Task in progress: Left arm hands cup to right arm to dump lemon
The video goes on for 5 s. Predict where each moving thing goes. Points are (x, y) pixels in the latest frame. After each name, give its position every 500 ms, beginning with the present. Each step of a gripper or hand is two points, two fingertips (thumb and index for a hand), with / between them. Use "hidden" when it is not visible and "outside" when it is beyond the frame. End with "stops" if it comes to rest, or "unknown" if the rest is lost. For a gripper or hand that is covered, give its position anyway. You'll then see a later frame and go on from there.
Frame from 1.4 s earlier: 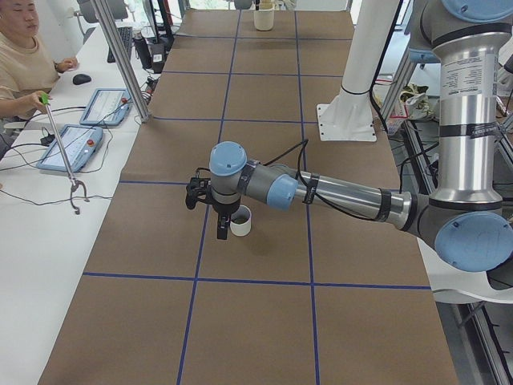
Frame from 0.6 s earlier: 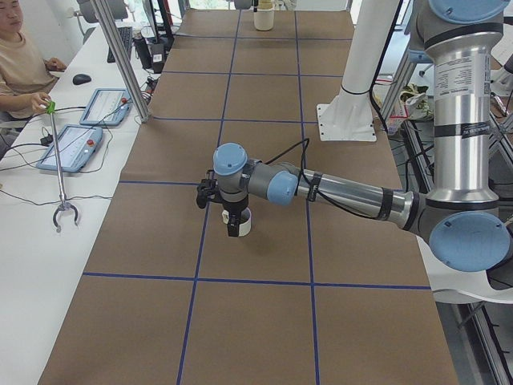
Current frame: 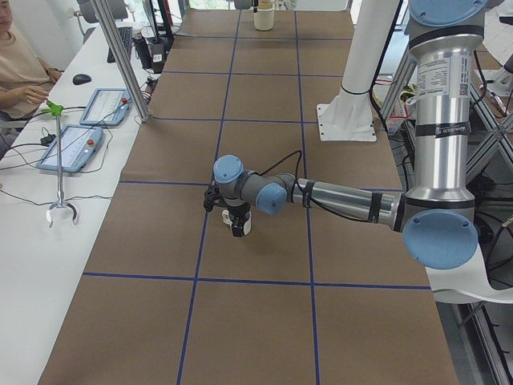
white mug: (239, 221) (239, 221) (239, 221) (235, 203) (231, 169) (233, 119) (232, 103) (232, 88) (237, 87) (244, 85) (251, 82)
hand on the left: (46, 90)/(46, 97) (40, 102)/(42, 108) (35, 114)/(37, 118) stops
robot's left gripper: (241, 235)/(246, 213) (237, 234)/(240, 213) (239, 230)/(240, 222) (238, 219)/(238, 218) (230, 167)/(230, 166) (238, 118)/(238, 118) (239, 89)/(238, 88) (238, 85)/(238, 85) (242, 84)/(242, 84) (251, 81)/(251, 81) (258, 78)/(258, 78)
robot's right gripper: (256, 13)/(254, 8) (256, 14)/(254, 8) (256, 14)/(253, 9) (255, 16)/(252, 11) (249, 28)/(246, 24) (245, 38)/(241, 35) (247, 56)/(242, 51) (261, 77)/(256, 70) (265, 81)/(261, 72) stops

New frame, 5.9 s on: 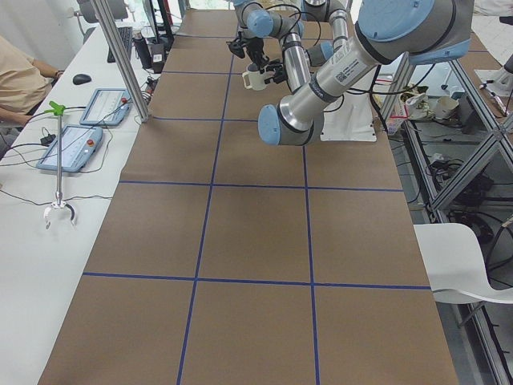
robot's left gripper: (263, 74)/(262, 73) (264, 73)/(264, 72) (265, 72)/(265, 71) (266, 70)/(266, 70) (268, 70)/(267, 70) (268, 70)/(268, 70) (269, 69)/(268, 68) (271, 61)/(263, 54) (269, 60)/(257, 49) (269, 62)/(257, 51) (268, 63)/(256, 53)
robot's right gripper: (264, 83)/(260, 73) (264, 83)/(260, 73) (264, 83)/(260, 73) (264, 83)/(260, 73) (263, 83)/(260, 73) (263, 83)/(259, 73) (262, 84)/(259, 74) (262, 84)/(259, 75) (255, 72)/(252, 64) (254, 46)/(253, 39) (262, 28)/(259, 25)

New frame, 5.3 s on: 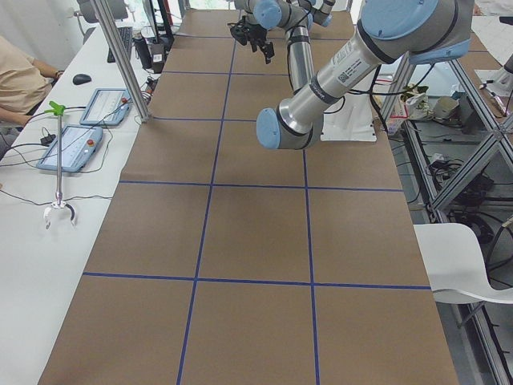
hand on the left: (34, 117)/(35, 121) (34, 117)/(35, 121) (34, 117)/(35, 121) (34, 117)/(35, 121) (30, 88)/(33, 90) (24, 58)/(29, 57) (14, 57)/(18, 55) (3, 55)/(6, 53) (5, 52)/(10, 52) (12, 61)/(17, 63) (21, 87)/(25, 89)
robot's right gripper: (265, 20)/(262, 19) (269, 8)/(267, 11) (270, 0)/(270, 8) outside/(271, 8) outside/(270, 8) outside/(268, 9) (263, 6)/(264, 16) (254, 7)/(256, 16) (249, 0)/(251, 10) outside/(259, 8) outside/(262, 8)

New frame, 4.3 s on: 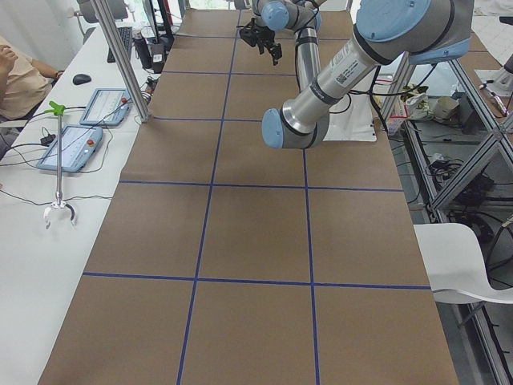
white mug: hidden hidden hidden hidden hidden hidden hidden hidden (235, 2) (221, 14) (218, 33)
hand on the left: (8, 51)/(14, 52) (18, 76)/(22, 79) (27, 102)/(30, 106) (33, 117)/(35, 121) stops
robot's left gripper: (275, 65)/(263, 55) (276, 65)/(263, 54) (276, 65)/(263, 55) (276, 64)/(263, 54) (276, 64)/(263, 54) (274, 66)/(262, 55) (272, 67)/(260, 56) (273, 66)/(261, 55) (272, 65)/(259, 55) (261, 70)/(249, 59) (243, 72)/(232, 61)
robot's right gripper: outside/(256, 9) outside/(261, 9) outside/(262, 7) outside/(262, 4) outside/(262, 2) outside outside outside outside/(240, 5) (219, 12)/(225, 19) (209, 43)/(213, 41)

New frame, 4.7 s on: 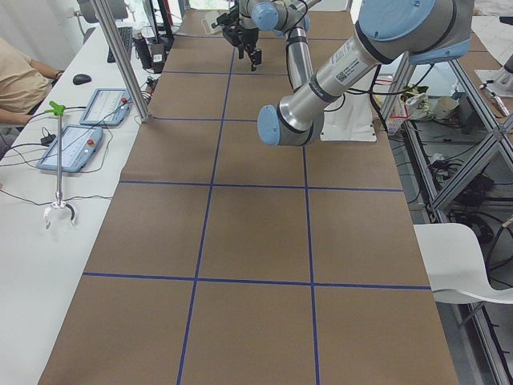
white mug: (212, 22) (224, 41) (235, 60) (238, 67) (239, 68) (240, 69) (239, 68) (238, 67) stops
robot's left gripper: (254, 71)/(242, 60) (233, 74)/(222, 62) (226, 73)/(216, 61) (238, 65)/(228, 54) (246, 62)/(238, 54) (245, 64)/(239, 58) (249, 65)/(243, 59) (249, 65)/(244, 60) (249, 66)/(244, 61) (248, 64)/(247, 63) (248, 61)/(248, 61)
robot's right gripper: (213, 27)/(218, 29) (213, 56)/(217, 50) (231, 73)/(233, 64) (240, 82)/(242, 71) (240, 82)/(241, 71) (238, 77)/(240, 67) (237, 76)/(239, 67) (237, 76)/(239, 66) (237, 74)/(239, 65) (237, 73)/(239, 64) (240, 77)/(242, 67)

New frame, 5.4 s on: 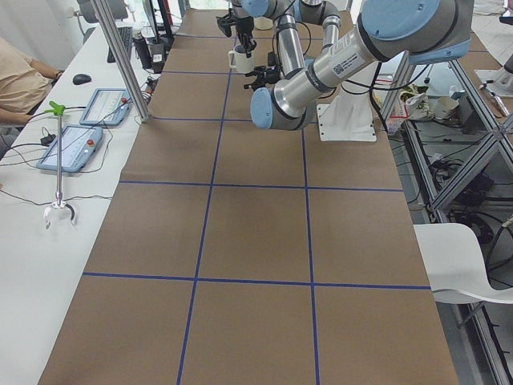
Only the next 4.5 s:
white mug: (242, 59) (244, 67) (237, 112) (229, 160) (233, 190) (237, 210) (239, 212) (241, 215) stops
robot's left gripper: (250, 57)/(249, 56) (250, 64)/(250, 63) (246, 109)/(246, 108) (226, 167)/(227, 166) (229, 207)/(230, 206) (237, 214)/(237, 213) (241, 214)/(242, 209) (229, 207)/(236, 187) (223, 217)/(231, 194) (218, 242)/(226, 216)
robot's right gripper: (244, 88)/(245, 76) (243, 85)/(244, 74) (234, 62)/(233, 51) (241, 25)/(238, 16) (249, 17)/(247, 9) (254, 17)/(252, 10) (254, 16)/(252, 10) (254, 16)/(252, 10) (258, 14)/(256, 7) (263, 6)/outside

